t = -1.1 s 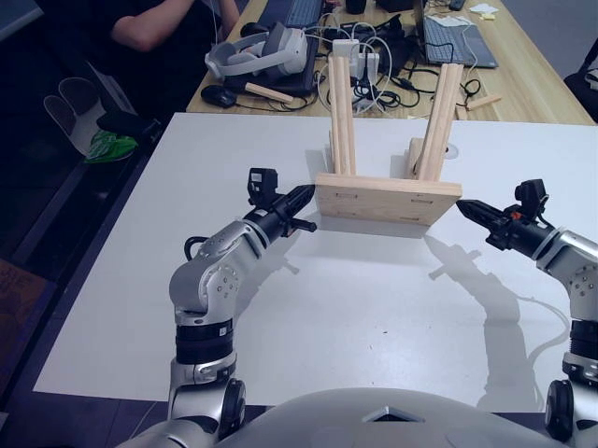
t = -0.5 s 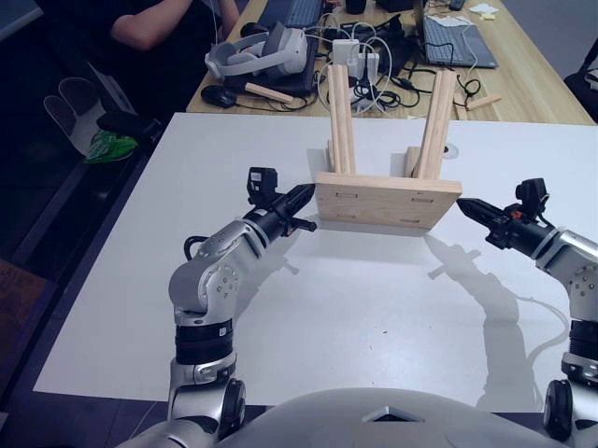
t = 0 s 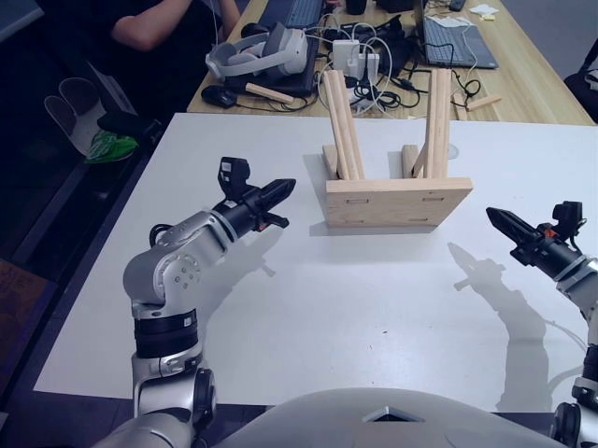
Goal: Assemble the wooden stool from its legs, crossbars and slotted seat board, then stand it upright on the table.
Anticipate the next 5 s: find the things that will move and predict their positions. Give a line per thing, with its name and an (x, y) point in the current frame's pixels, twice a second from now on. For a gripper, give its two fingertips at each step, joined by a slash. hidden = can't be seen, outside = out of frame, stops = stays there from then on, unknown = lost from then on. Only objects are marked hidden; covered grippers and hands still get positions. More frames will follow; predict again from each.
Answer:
wooden stool: (390, 166) (390, 166) (389, 167) (389, 168) (388, 167) (388, 158) (388, 142) (386, 127) (383, 115) (379, 112) (377, 123)
left gripper: (294, 179)/(296, 182) (318, 220)/(320, 223) (319, 221)/(321, 223) (321, 221)/(322, 224) (319, 220)/(321, 223) (313, 209)/(315, 213) (307, 186)/(309, 190) (302, 162)/(304, 165) (296, 136)/(298, 139) (292, 122)/(295, 124) (292, 114)/(296, 117)
right gripper: (486, 211)/(488, 207) (458, 225)/(460, 221) (450, 226)/(452, 223) (442, 228)/(444, 224) (440, 228)/(442, 224) (444, 221)/(446, 217) (447, 205)/(449, 201) (454, 184)/(455, 180) (458, 168)/(460, 163) (462, 154)/(464, 149) (464, 144)/(467, 140)

